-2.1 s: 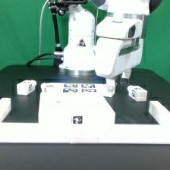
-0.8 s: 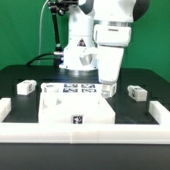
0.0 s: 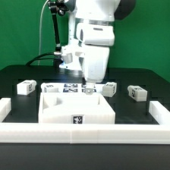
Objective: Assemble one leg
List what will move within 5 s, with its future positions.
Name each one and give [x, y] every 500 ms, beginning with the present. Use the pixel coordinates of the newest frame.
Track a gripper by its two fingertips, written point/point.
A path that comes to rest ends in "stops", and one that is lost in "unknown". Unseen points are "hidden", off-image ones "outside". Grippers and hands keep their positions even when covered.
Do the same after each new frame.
white square tabletop: [75, 108] [75, 108] [75, 108] [73, 109] [85, 110] [96, 111] [108, 113] [119, 115] [125, 116] stops
gripper: [90, 94]/[86, 85] [79, 100]/[76, 91] [79, 106]/[77, 97] [79, 104]/[78, 99] [78, 102]/[78, 101] [92, 102]/[91, 101] [116, 105]/[116, 104] [124, 107]/[123, 106] [125, 110]/[121, 103] [126, 111]/[121, 102] [127, 90]/[124, 83]

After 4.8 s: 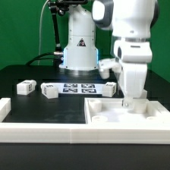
gripper: [126, 105]/[122, 96] [129, 84]/[128, 78] [126, 85]/[137, 81] [128, 88]/[147, 85] [132, 88]/[152, 85] [132, 87]/[152, 85] [132, 86]/[152, 83] [130, 88]/[149, 85] [131, 93]/[149, 90] [129, 95]/[147, 92] [134, 95]/[143, 93]

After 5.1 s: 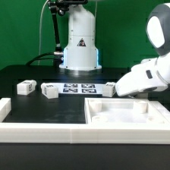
white table leg with tags: [138, 93] [139, 81] [139, 58] [133, 52] [129, 49] [132, 54] [140, 66] [134, 70] [151, 75] [163, 87] [155, 92]
gripper: [134, 95]/[143, 93] [135, 83]/[144, 82] [135, 59]/[144, 58] [135, 63]/[144, 61] [119, 47]/[129, 46] [122, 50]/[132, 50] [134, 64]/[145, 63] [123, 66]/[135, 67] [153, 70]/[165, 69] [159, 80]/outside [145, 89]/[158, 89]

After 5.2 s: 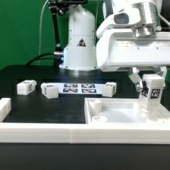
white table leg with tags: [151, 94] [154, 98] [158, 101] [156, 103] [156, 103] [156, 103] [156, 103] [156, 103] [158, 102] stops
gripper: [145, 90]/[157, 89] [149, 91]/[161, 90] [151, 96]/[163, 95] [148, 99]/[161, 98] [141, 100]/[167, 98] [143, 92]/outside [146, 93]/outside [145, 96]/outside [148, 95]/outside [154, 93]/[167, 89] [154, 93]/[168, 90]

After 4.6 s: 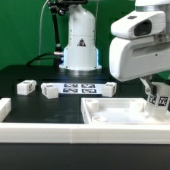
gripper: [154, 93]/[167, 89] [153, 93]/[168, 91] [155, 93]/outside [156, 92]/outside [148, 93]/outside [145, 94]/outside [153, 96]/outside [154, 100]/outside [157, 99]/[168, 95] [158, 99]/[166, 96] [152, 99]/[166, 98]

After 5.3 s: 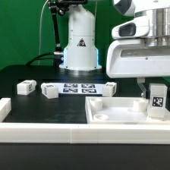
gripper: [150, 98]/[165, 98] [149, 98]/[163, 99] [140, 98]/outside [145, 99]/outside [148, 100]/outside [149, 101]/[168, 96] [155, 100]/[164, 98] [151, 100]/[164, 99] [148, 100]/[163, 100] [149, 99]/[162, 100] [150, 99]/[163, 101]

